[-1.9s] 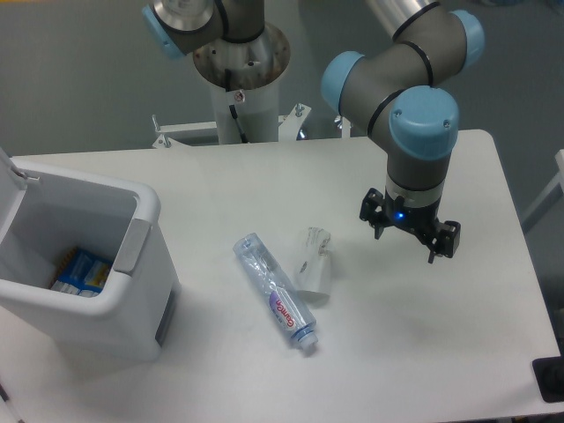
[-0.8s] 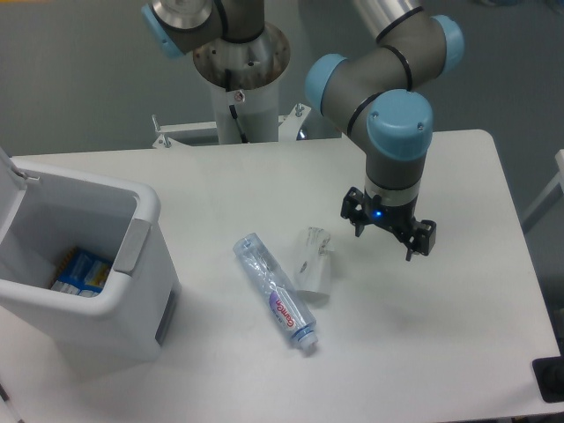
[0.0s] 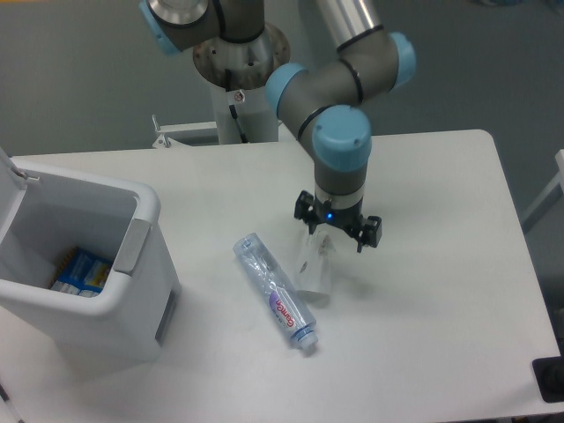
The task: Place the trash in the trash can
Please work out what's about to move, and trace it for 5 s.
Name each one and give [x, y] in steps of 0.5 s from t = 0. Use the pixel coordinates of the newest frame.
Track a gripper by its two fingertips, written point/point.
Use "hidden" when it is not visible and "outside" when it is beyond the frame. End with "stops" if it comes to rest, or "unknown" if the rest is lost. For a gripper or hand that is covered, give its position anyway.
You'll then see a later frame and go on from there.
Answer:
white plastic wrapper: [315, 263] [316, 265] [325, 274] [332, 286] [324, 304] [303, 327] [265, 329] [188, 290] [117, 255] [93, 262] [94, 278]
gripper: [361, 245]/[317, 229] [346, 259]/[320, 251] [334, 255]/[331, 254] [345, 254]/[342, 254] [329, 282]/[326, 281] [327, 303]/[323, 303] [288, 310]/[284, 309] [223, 281]/[218, 280] [135, 218]/[127, 215] [133, 218]/[61, 192] [134, 226]/[56, 198]

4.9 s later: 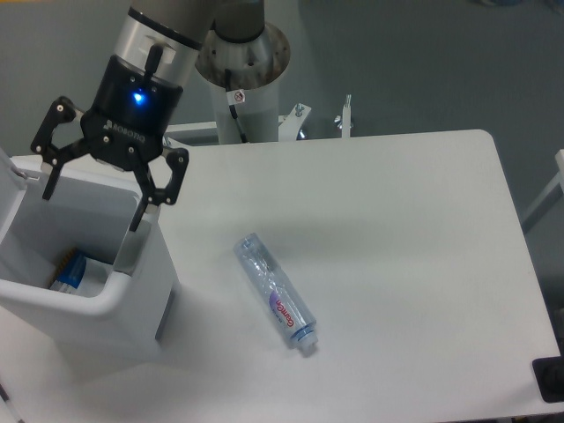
gripper: [133, 222]/[56, 193] [185, 278]/[103, 260] [283, 301]/[210, 298] [365, 306]/[311, 317] [356, 323]/[307, 336] [350, 333]/[301, 346] [343, 333]/[296, 348] [339, 334]/[300, 348] [338, 334]/[302, 347] [325, 339]/[311, 344] [317, 343]/[316, 343]

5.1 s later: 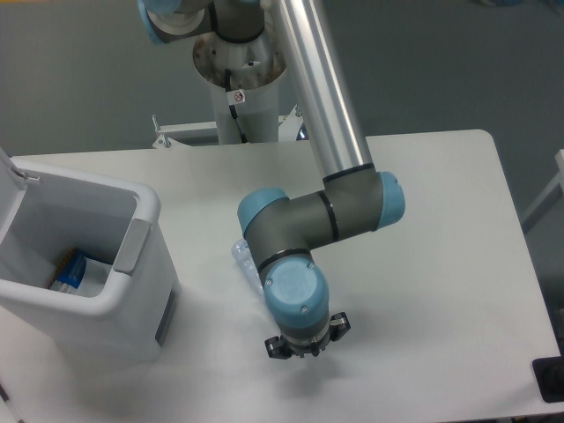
clear plastic bottle: [273, 292] [274, 292] [271, 285] [255, 272] [218, 243] [132, 243] [77, 249] [63, 247] [82, 247] [104, 248] [108, 248]
gripper: [315, 347]/[314, 347] [325, 351]/[325, 351] [334, 343]/[334, 343] [318, 325]/[318, 325] [295, 290]/[295, 290] [156, 285]/[155, 285] [87, 308]/[87, 308] [60, 302]/[57, 301] [54, 296]/[22, 283] [81, 292]/outside [225, 307]/[143, 280]

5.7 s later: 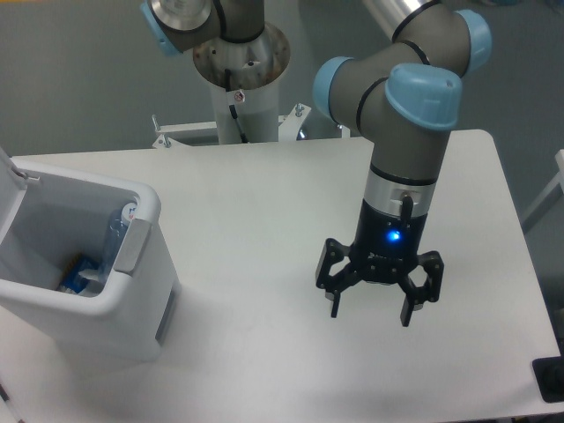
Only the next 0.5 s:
gripper: [405, 321]/[340, 313] [410, 304]/[350, 291]

